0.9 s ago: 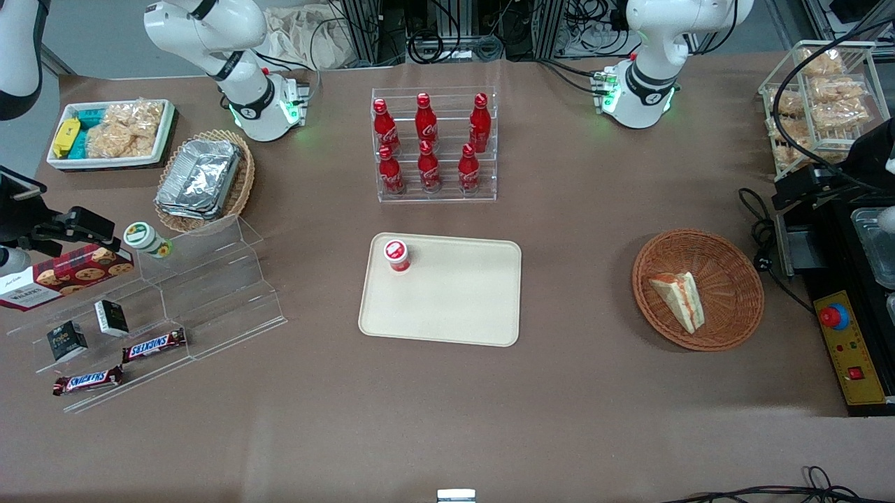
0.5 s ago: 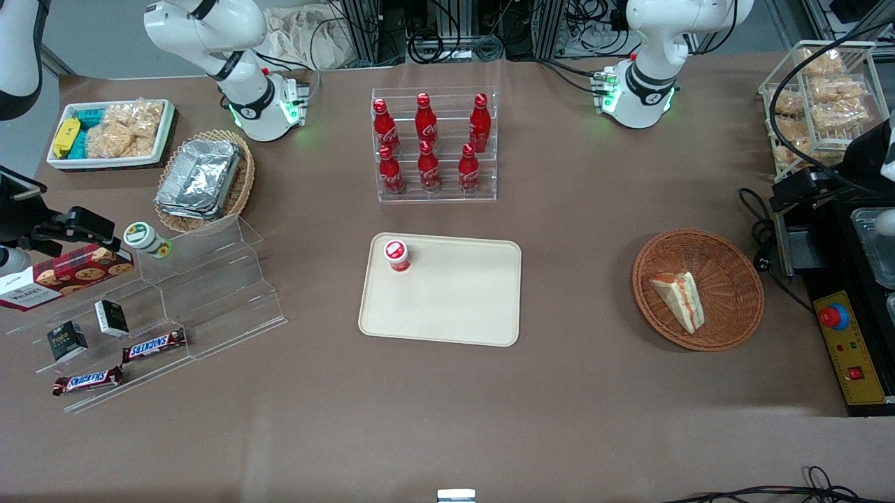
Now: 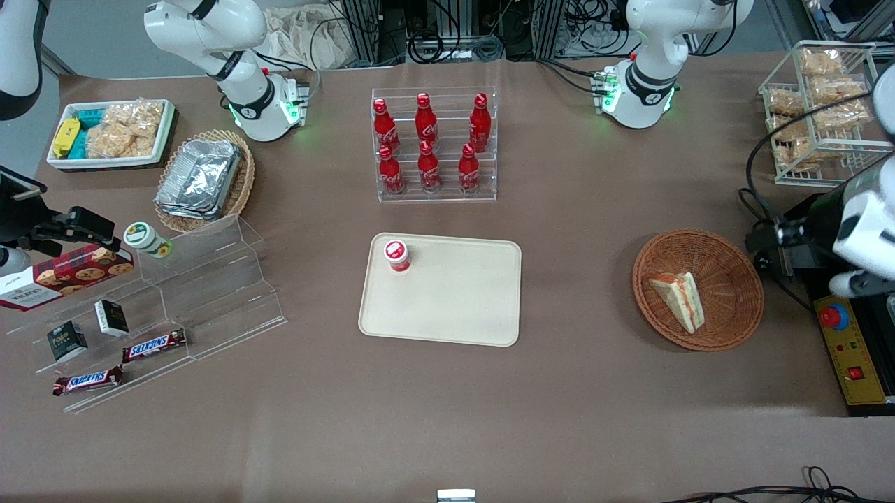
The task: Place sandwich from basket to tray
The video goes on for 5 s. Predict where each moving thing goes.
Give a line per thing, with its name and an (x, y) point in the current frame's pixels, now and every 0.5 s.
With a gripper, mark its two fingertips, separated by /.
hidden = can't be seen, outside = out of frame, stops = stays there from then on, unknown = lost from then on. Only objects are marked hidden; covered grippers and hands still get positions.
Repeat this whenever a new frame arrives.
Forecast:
wrapped triangular sandwich: (678, 299) (678, 299) (678, 299) (678, 300) (678, 301) (701, 277) (718, 244) (651, 225) (569, 264) hidden hidden
gripper: (753, 253)/(806, 242) (704, 307)/(745, 292) (679, 322)/(715, 306) (668, 314)/(700, 298) (674, 306)/(686, 300) (708, 291)/(714, 288) (717, 244)/(726, 241) (641, 215)/(650, 213) (565, 255)/(573, 252) (498, 280)/(503, 277) (491, 292)/(497, 289)

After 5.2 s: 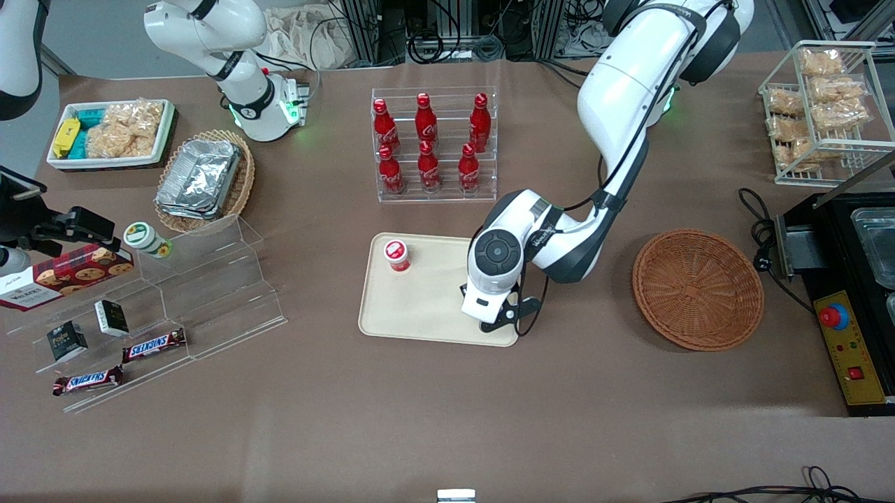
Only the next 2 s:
gripper: (489, 293)/(494, 290) (486, 295)/(496, 290) (475, 301)/(505, 287) (485, 298)/(524, 278) (559, 265)/(602, 237)

